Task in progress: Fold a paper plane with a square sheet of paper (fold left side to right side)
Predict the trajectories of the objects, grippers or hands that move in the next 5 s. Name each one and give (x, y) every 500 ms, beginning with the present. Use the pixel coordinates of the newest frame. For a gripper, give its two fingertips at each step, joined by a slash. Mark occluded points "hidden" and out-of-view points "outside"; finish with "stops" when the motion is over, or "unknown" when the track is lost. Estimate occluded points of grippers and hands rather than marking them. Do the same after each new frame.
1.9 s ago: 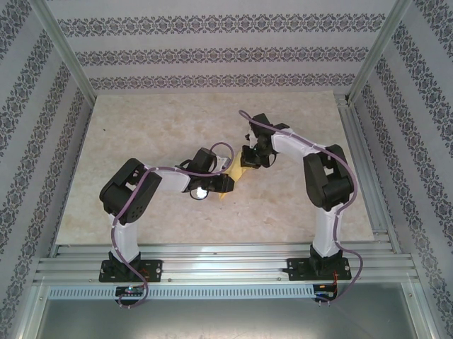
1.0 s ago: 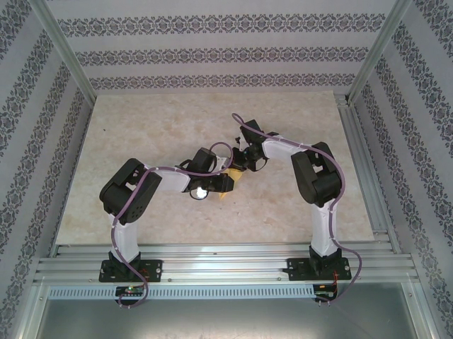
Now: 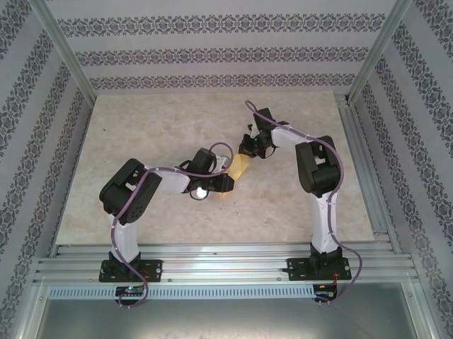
robot's left gripper: (232, 187)/(234, 187) (232, 187)/(234, 188) (232, 187)/(234, 188) (232, 187)/(234, 188) (231, 187)/(233, 187) (231, 187)/(233, 187) (231, 187)/(233, 187) (231, 187)/(233, 187) (231, 187)/(233, 187) (224, 179)/(230, 180) (225, 180)/(227, 180)
robot's right gripper: (239, 154)/(240, 155) (246, 149)/(247, 150) (231, 171)/(232, 171) (227, 172)/(228, 173) (231, 162)/(231, 162) (239, 153)/(240, 154) (233, 168)/(233, 168) (231, 171)/(232, 171) stops

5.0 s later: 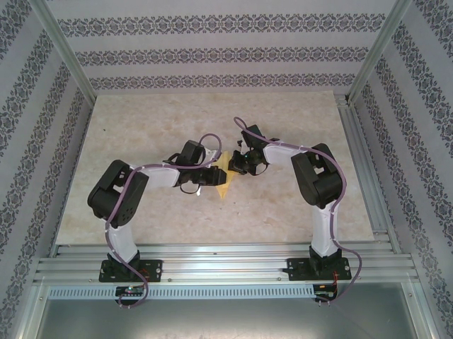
robot's left gripper: (225, 180)/(227, 180) (228, 179)/(230, 179) (228, 182)/(230, 182) (229, 188)/(231, 188) (232, 192)/(235, 193) (231, 197)/(235, 198) (234, 204)/(237, 205) (220, 180)/(224, 181) (213, 172)/(216, 172) (226, 169)/(228, 168) (233, 168)/(235, 168)
robot's right gripper: (229, 171)/(230, 172) (229, 171)/(230, 172) (230, 171)/(231, 172) (230, 172)/(231, 172) (230, 173)/(231, 173) (230, 173)/(231, 174) (230, 173)/(231, 174) (230, 173)/(231, 173) (231, 158)/(235, 160) (235, 162)/(238, 164) (232, 175)/(234, 176)

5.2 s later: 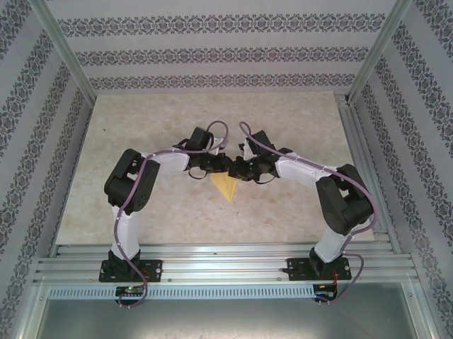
robot's left gripper: (231, 169)/(234, 169) (231, 171)/(233, 170) (230, 170)/(233, 170) (230, 168)/(232, 167) (226, 167)/(228, 167) (226, 159)/(229, 159) (227, 155)/(230, 154) (224, 146)/(228, 145) (204, 135)/(207, 135) (223, 162)/(225, 162) (229, 167)/(231, 167)
robot's right gripper: (228, 175)/(230, 176) (225, 184)/(227, 185) stops

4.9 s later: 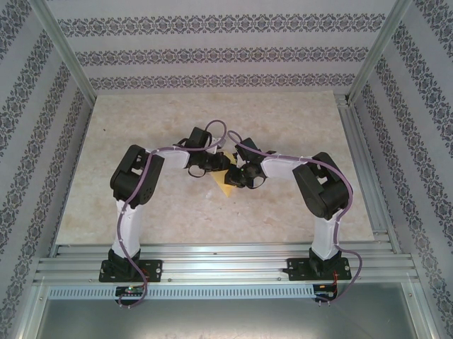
yellow folded paper: (225, 170) (226, 170) (226, 170) (226, 170) (226, 170) (226, 170) (226, 170) (226, 166) (226, 152) (229, 148) (229, 147)
robot's left gripper: (229, 168)/(231, 167) (232, 162)/(234, 161) (234, 149)/(236, 148) (212, 129)/(217, 128) (190, 159)/(196, 159) (214, 183)/(224, 184) (228, 173)/(237, 176) (229, 173)/(230, 173) (224, 161)/(224, 161) (220, 149)/(220, 149) (220, 149)/(221, 149)
robot's right gripper: (226, 185)/(228, 185) (224, 184)/(226, 185) (224, 184)/(226, 185) (225, 184)/(228, 185) (246, 156)/(254, 158) (283, 151)/(308, 156) (298, 161)/(321, 170) (296, 163)/(318, 171) (286, 157)/(302, 165) (260, 153)/(267, 164) (235, 150)/(241, 159)

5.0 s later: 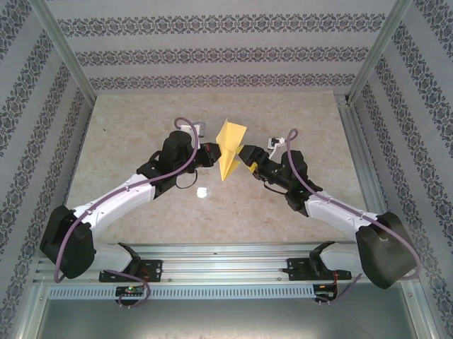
yellow folded paper: (229, 147) (230, 147) (231, 149) (231, 150) (232, 150) (234, 150) (240, 149) (245, 147) (247, 146) (248, 145) (243, 140)
robot's left gripper: (220, 149)/(221, 149) (221, 149)/(221, 149) (222, 151)/(222, 151) (222, 152)/(222, 152) (222, 153)/(223, 153) (214, 155)/(228, 153) (183, 130)/(199, 121) (204, 150)/(218, 138) (226, 152)/(233, 144) (230, 148)/(231, 147) (229, 145)/(229, 145)
robot's right gripper: (236, 151)/(242, 160) (226, 152)/(231, 157) (224, 152)/(238, 162) (233, 153)/(246, 161) (235, 149)/(238, 152) (238, 149)/(238, 149) (253, 145)/(253, 145) (245, 153)/(245, 153) (244, 154)/(244, 154) (245, 154)/(245, 154) (241, 168)/(252, 152)

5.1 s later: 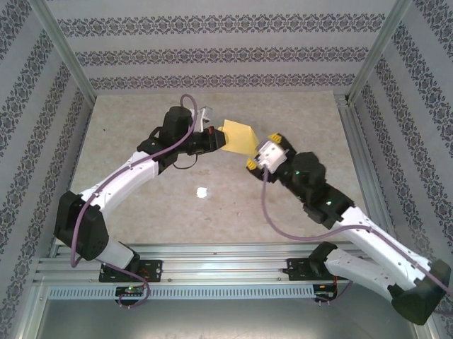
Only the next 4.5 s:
yellow folded paper: (241, 139) (239, 159) (240, 173) (239, 175) (236, 177) (232, 178) (227, 179) (227, 181) stops
robot's left gripper: (227, 141)/(228, 141) (225, 163)/(225, 163) (227, 168)/(227, 168) (227, 168)/(227, 169) (207, 151)/(216, 156) (189, 165)/(196, 165) (212, 176)/(217, 176) (227, 171)/(230, 170) (227, 173)/(230, 173) (220, 164)/(224, 163)
robot's right gripper: (248, 160)/(265, 141) (271, 143)/(280, 143) (254, 164)/(259, 163) (249, 172)/(251, 171) (251, 167)/(251, 167) (233, 166)/(233, 166) (233, 173)/(233, 173) (234, 177)/(238, 178) (237, 180)/(243, 183) (232, 180)/(237, 184)

